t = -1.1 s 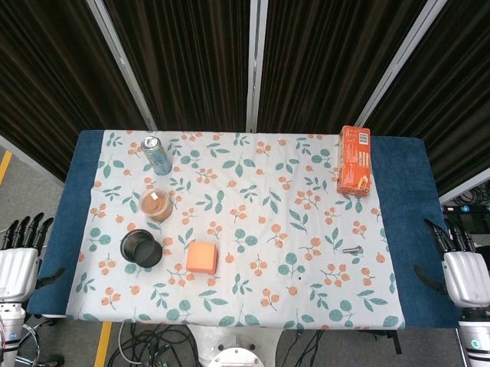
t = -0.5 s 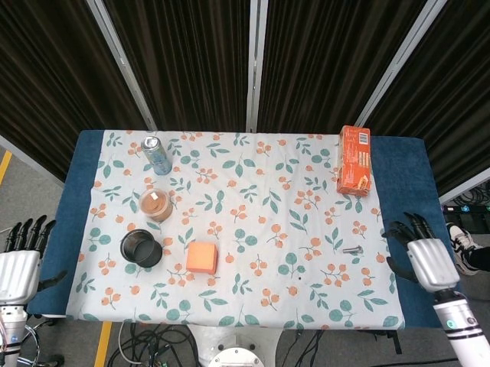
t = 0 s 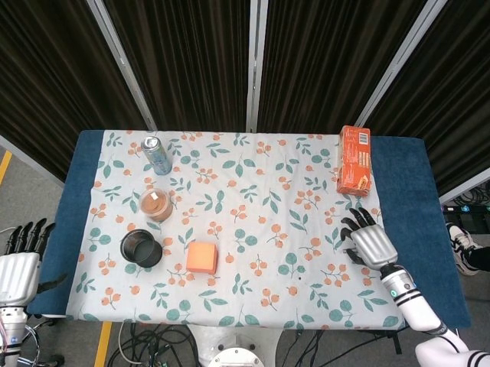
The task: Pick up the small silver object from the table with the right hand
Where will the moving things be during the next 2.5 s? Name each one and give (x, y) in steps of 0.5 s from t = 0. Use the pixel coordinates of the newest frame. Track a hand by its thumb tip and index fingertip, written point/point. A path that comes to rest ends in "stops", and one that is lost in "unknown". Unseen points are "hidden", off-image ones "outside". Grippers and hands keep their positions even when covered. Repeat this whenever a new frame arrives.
small silver bolt: (353, 250) (352, 249) (345, 247) (316, 237) (302, 233) (302, 234)
right robot hand: (346, 250)/(342, 239) (345, 251)/(343, 245) (340, 249)/(339, 245) (319, 239)/(317, 234) (304, 234)/(302, 227) (305, 233)/(297, 213)

